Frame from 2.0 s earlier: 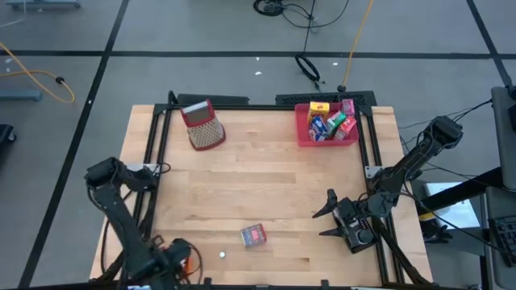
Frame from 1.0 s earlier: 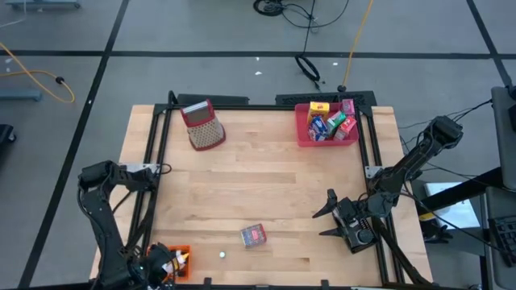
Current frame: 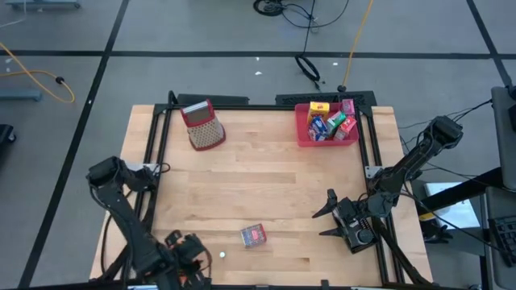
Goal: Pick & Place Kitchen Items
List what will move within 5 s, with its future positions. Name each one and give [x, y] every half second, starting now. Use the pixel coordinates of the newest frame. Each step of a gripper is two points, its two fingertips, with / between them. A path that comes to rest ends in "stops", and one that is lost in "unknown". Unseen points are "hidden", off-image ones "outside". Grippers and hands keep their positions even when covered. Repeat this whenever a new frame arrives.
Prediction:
robot's left gripper: [197, 253]/[201, 261] [216, 248]/[220, 257] [221, 250]/[224, 259] [222, 250]/[224, 258] [224, 253]/[224, 256] [223, 251]/[224, 253] [209, 256]/[210, 258] [180, 266]/[182, 268] [174, 263]/[177, 266] [173, 260]/[178, 266] [191, 250]/[197, 258]

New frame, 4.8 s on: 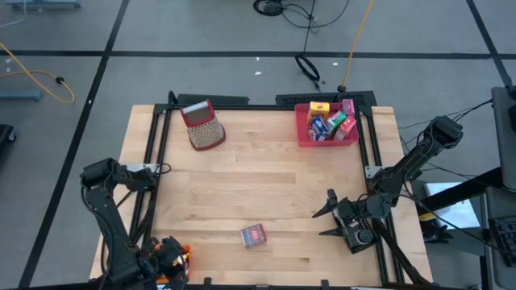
spice tin with red lid: [253, 235] [253, 235] [253, 235] [253, 235] [253, 235] hidden hidden hidden [268, 221] [285, 215] [293, 210]
robot's left gripper: [177, 257]/[184, 265] [213, 243]/[217, 252] [233, 231]/[236, 240] [247, 232]/[252, 247] [252, 229]/[258, 250] [253, 225]/[259, 246] [250, 221]/[256, 239] [251, 226]/[255, 237] [258, 222]/[261, 231] [289, 213]/[290, 224] [299, 206]/[299, 216]
robot's right gripper: [318, 233]/[312, 218] [318, 233]/[312, 218] [318, 233]/[312, 218] [318, 233]/[312, 218] [318, 233]/[312, 218] [318, 233]/[312, 217] [317, 231]/[311, 216] [317, 231]/[311, 216] [316, 231]/[311, 216] [316, 230]/[311, 215] [311, 220]/[308, 204]

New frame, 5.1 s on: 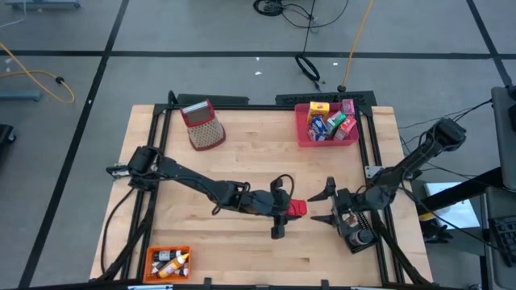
spice tin with red lid: [295, 209] [298, 205] [297, 204] [297, 204] [304, 206] [324, 210] [339, 215] [347, 217] [349, 223] [350, 228] [350, 233]
robot's left gripper: [300, 206]/[301, 216] [303, 201]/[304, 212] [302, 200]/[303, 210] [302, 198]/[303, 212] [290, 197]/[291, 212] [283, 194]/[284, 210] stops
robot's right gripper: [310, 217]/[307, 201] [307, 215]/[303, 199] [299, 211]/[297, 198] [299, 210]/[297, 199] [306, 212]/[304, 202] [331, 217]/[327, 207] [343, 218]/[340, 209] [352, 219]/[348, 211] [355, 225]/[350, 217] [353, 229]/[348, 220] [356, 233]/[348, 222]

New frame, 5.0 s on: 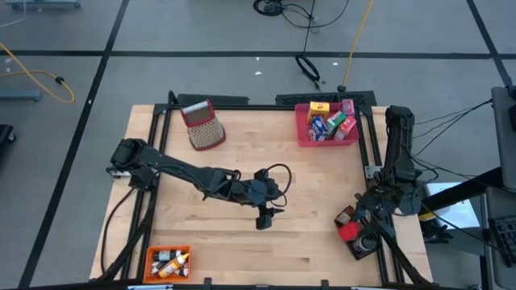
robot's left gripper: [283, 195]/[284, 210] [284, 194]/[285, 210] [284, 194]/[285, 210] [286, 183]/[288, 198] [277, 168]/[281, 181] [235, 161]/[239, 173] [210, 163]/[213, 174] stops
robot's right gripper: [356, 233]/[348, 222] [355, 230]/[348, 220] [347, 224]/[342, 216] [329, 199]/[327, 192] [313, 175]/[314, 170] [317, 162]/[317, 159] [319, 167]/[319, 164] stops

